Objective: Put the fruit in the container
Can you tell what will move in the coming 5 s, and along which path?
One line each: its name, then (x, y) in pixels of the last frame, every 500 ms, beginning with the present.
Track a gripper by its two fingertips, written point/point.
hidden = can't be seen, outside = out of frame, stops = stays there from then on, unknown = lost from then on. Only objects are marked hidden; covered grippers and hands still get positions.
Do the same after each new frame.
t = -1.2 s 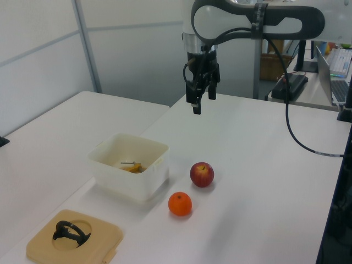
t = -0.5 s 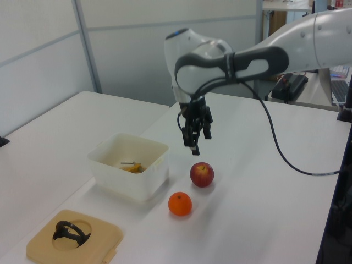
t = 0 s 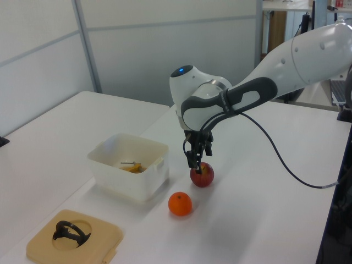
red apple: (202, 174) (203, 173) (203, 162) (177, 138) (147, 139) (143, 157) (153, 164) stops
orange: (180, 204) (180, 204) (180, 204) (180, 204) (180, 204) (180, 204) (180, 204) (180, 204) (180, 203) (179, 197) (169, 170)
gripper: (209, 156)/(199, 172) (210, 162)/(201, 178) (205, 161)/(197, 176) (191, 120)/(177, 131) (144, 137)/(128, 147) (149, 140)/(132, 152) (176, 154)/(165, 170) (184, 182)/(177, 200) (187, 188)/(182, 208) (183, 195)/(179, 211) (176, 155)/(170, 170)

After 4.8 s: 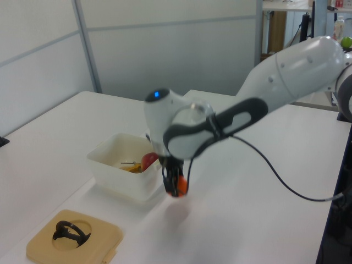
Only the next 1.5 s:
orange: (176, 186) (157, 142) (133, 152) (113, 168)
gripper: (180, 180)/(175, 197) (163, 137)/(153, 150) (141, 147)/(125, 157) (155, 142)/(136, 153)

